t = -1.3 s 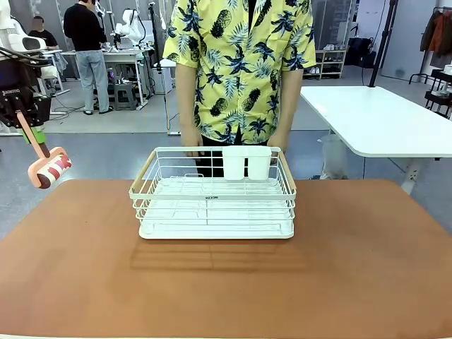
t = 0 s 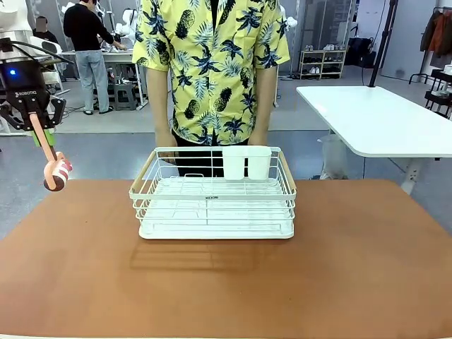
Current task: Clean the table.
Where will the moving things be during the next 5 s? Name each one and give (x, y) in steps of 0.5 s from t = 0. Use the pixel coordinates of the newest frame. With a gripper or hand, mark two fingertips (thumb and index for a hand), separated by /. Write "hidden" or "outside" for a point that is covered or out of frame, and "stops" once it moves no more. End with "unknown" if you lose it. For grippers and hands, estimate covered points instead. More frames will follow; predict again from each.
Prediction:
pink lint roller: (54, 162) (54, 163) (53, 165) (58, 181) (63, 198) (70, 212) (77, 217) (79, 217) (80, 217) stops
robot's left gripper: (49, 144)/(40, 145) (51, 146)/(42, 147) (51, 147)/(41, 148) (60, 161)/(52, 162) (66, 177)/(61, 178) (75, 192)/(70, 193) (80, 199)/(76, 200) (88, 191)/(73, 196) (91, 174)/(73, 180) (92, 164)/(73, 172) (93, 166)/(74, 175)

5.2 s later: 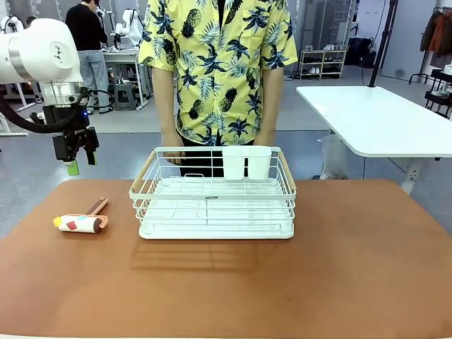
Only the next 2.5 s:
human hand on the left: (184, 157)/(181, 165) (191, 157)/(187, 165) (195, 157)/(192, 165) (196, 156)/(193, 164) (196, 156)/(192, 164) (188, 157)/(184, 165)
human hand on the right: (255, 156)/(258, 165) (261, 156)/(265, 165) (266, 156)/(270, 164) (268, 156)/(272, 164) (267, 156)/(271, 164) (256, 156)/(260, 165)

